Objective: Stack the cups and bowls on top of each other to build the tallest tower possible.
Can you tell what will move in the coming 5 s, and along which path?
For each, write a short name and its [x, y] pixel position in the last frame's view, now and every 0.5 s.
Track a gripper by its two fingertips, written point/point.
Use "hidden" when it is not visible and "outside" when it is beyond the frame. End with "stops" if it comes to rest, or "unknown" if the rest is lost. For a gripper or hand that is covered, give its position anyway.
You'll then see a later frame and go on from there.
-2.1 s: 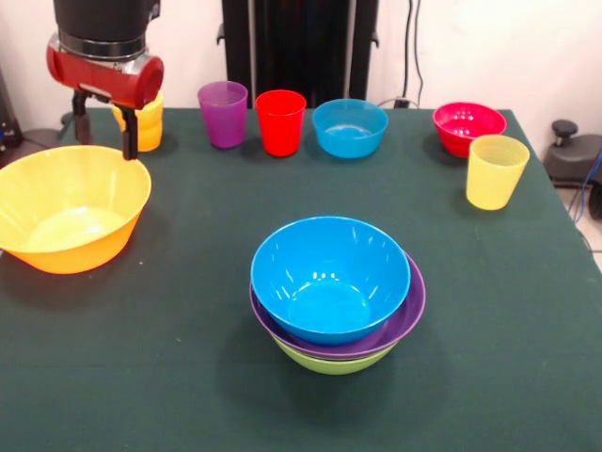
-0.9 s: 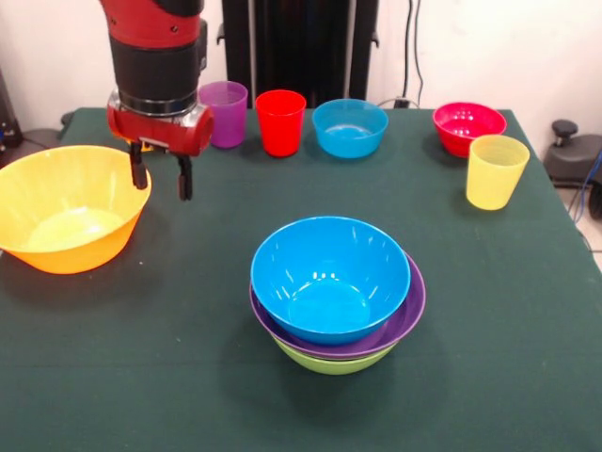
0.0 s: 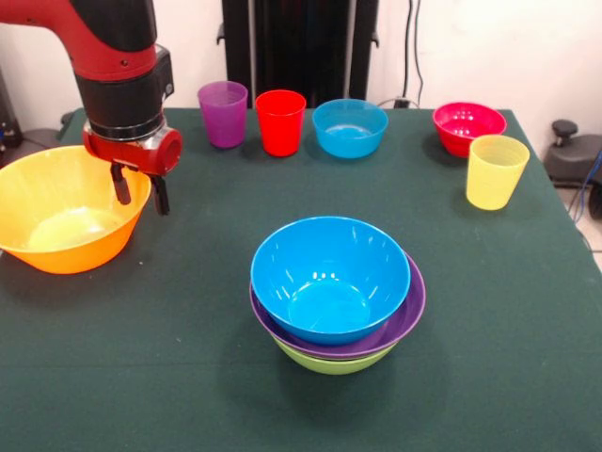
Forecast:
large orange bowl: [68, 209] [68, 209] [66, 209] [66, 210] [87, 216] [145, 191] [189, 213] [215, 235] [198, 242] [202, 218] [263, 152]
gripper: [159, 212]/[132, 203] [166, 215]/[145, 210] [141, 214]/[139, 213] [142, 214]/[140, 214] [149, 188]/[149, 188] [222, 162]/[222, 162] [299, 202]/[299, 202] [330, 226]/[330, 226] [307, 232]/[307, 232] [290, 212]/[290, 212] [367, 144]/[367, 144]

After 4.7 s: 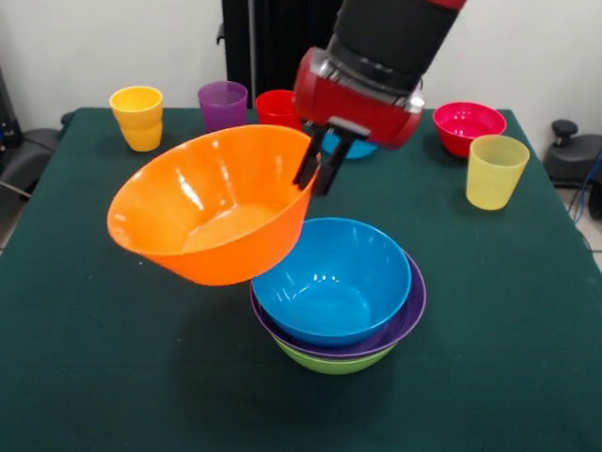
large orange bowl: [213, 204] [297, 117] [311, 72] [283, 102] [270, 150] [273, 177] [272, 185] [275, 186] [316, 184] [373, 179] [351, 189]
gripper: [312, 191]/[312, 191] [397, 100]/[397, 100] [414, 53]/[414, 53] [382, 83]/[382, 83] [367, 135]/[367, 135] [365, 166]/[365, 166] [360, 177]/[360, 177] [366, 179]/[366, 179] [412, 176]/[412, 176] [469, 173]/[469, 173] [443, 200]/[443, 200]

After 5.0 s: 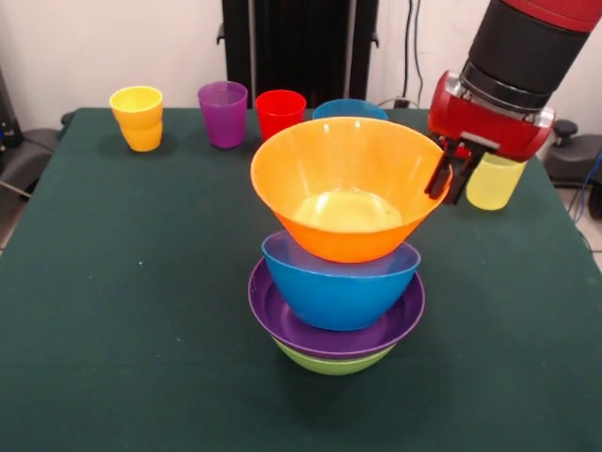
large orange bowl: [351, 189] [321, 202] [288, 211] [287, 195] [297, 211] [303, 231] [318, 256] [307, 263] [285, 234] [282, 184] [285, 168]
large blue bowl: [340, 277] [325, 278] [334, 280] [338, 282] [339, 282] [339, 282] hidden [339, 282] stops
gripper: [441, 202]/[441, 202] [408, 221]/[408, 221] [361, 217]/[361, 217] [366, 186]/[366, 186] [416, 208]/[416, 208] [443, 223]/[443, 223] [432, 258]/[432, 258] [413, 249]/[413, 249] [372, 214]/[372, 214] [361, 155]/[361, 155] [369, 148]/[369, 148]

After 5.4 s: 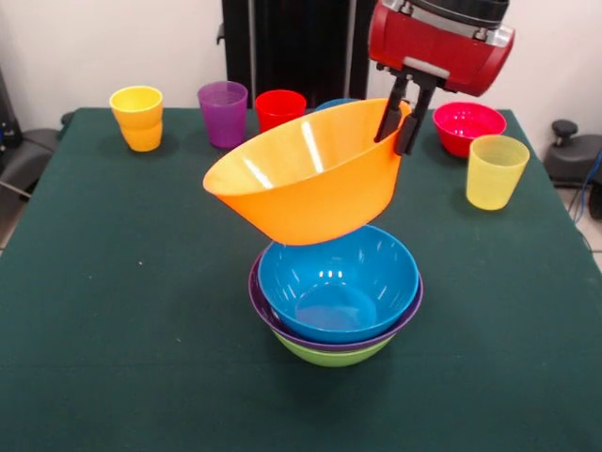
large orange bowl: [309, 171] [324, 172] [316, 174] [299, 178] [289, 186] [289, 197] [298, 209] [310, 215] [344, 247] stops
gripper: [394, 150]/[394, 150] [411, 149]/[411, 149] [403, 152]/[403, 152] [384, 153]/[384, 153] [373, 157]/[373, 157] [379, 173]/[379, 173] [391, 186]/[391, 186] [401, 187]/[401, 187] [445, 194]/[395, 175] [473, 183]/[422, 165] [468, 181]/[419, 164]

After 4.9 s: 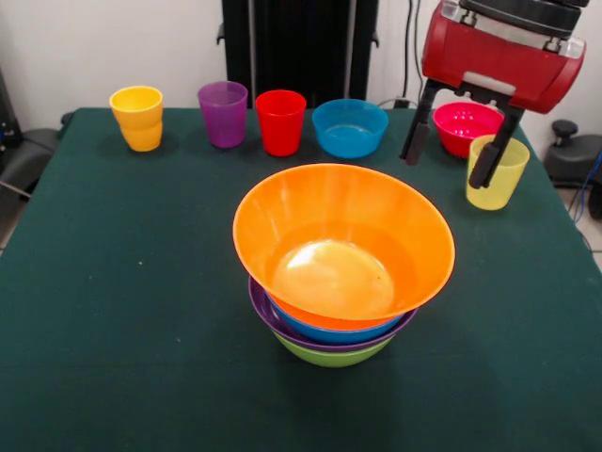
large orange bowl: [344, 247] [344, 247] [344, 247] [331, 228] stops
large blue bowl: [339, 282] [339, 282] [339, 282] [329, 269] stops
gripper: [470, 183]/[420, 165] [441, 199]/[394, 182] [369, 256]/[331, 239] [355, 246]/[321, 230] [345, 137]/[311, 121] outside outside outside outside [237, 17]/[205, 7] [255, 45]/[223, 36]

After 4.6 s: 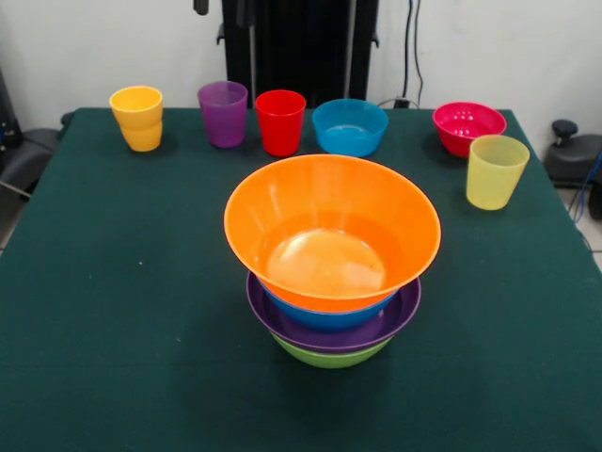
gripper: [240, 23]/[208, 14] [258, 64]/[226, 56] [276, 107]/[244, 102] [292, 158]/[264, 155] [289, 150]/[263, 146] [294, 105]/[268, 100] [293, 70]/[266, 64] [285, 51]/[257, 44] [288, 49]/[260, 43] [296, 50]/[266, 44] [298, 32]/[266, 24]

